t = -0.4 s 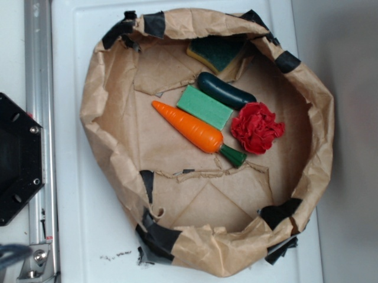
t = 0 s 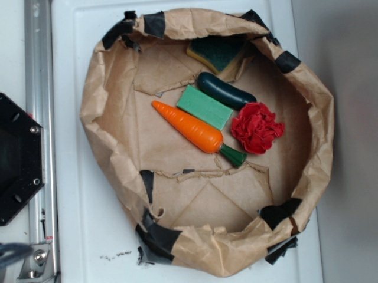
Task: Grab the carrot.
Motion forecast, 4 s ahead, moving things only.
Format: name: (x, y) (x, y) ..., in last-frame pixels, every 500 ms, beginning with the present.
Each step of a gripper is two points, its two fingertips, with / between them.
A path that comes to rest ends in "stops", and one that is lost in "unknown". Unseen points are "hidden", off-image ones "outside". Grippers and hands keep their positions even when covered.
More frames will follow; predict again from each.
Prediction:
orange toy carrot: (199, 133) (199, 133) (199, 133) (199, 133) (199, 132) (196, 135) (182, 156) (197, 156) (198, 160)
dark green toy cucumber: (226, 92) (226, 92) (226, 92) (226, 92) (229, 88) (234, 82) (230, 90) (230, 89) (222, 104)
red crumpled paper ball: (257, 128) (257, 128) (257, 128) (257, 128) (257, 128) (256, 129) (252, 126) (253, 127) (262, 140)
robot's right gripper: outside (151, 91)/(157, 164) (200, 99)/(205, 163) (210, 114)/(204, 172) (221, 128)/(205, 177) (220, 131)/(201, 176) (183, 147)/(170, 174) (208, 154)/(196, 184) (208, 157)/(191, 198)

